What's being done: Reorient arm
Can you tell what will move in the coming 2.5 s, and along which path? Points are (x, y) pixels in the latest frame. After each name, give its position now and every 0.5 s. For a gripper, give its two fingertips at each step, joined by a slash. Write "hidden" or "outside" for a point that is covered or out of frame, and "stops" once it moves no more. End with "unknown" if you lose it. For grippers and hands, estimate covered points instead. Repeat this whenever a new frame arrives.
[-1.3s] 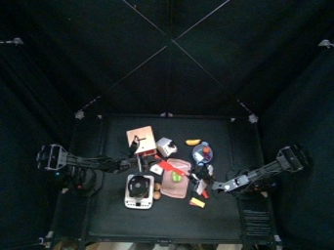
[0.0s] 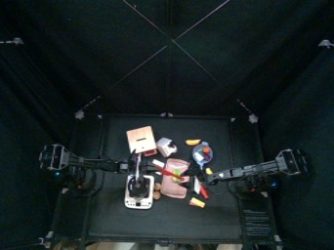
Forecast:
red toy knife: (168, 173) (168, 173) (170, 173) (173, 171) (175, 170) (177, 169)
right gripper: (178, 184)/(181, 175) (179, 181)/(181, 176) (183, 177)/(184, 175) (185, 174)/(186, 172) (185, 172)/(186, 170) (185, 170)/(186, 168)

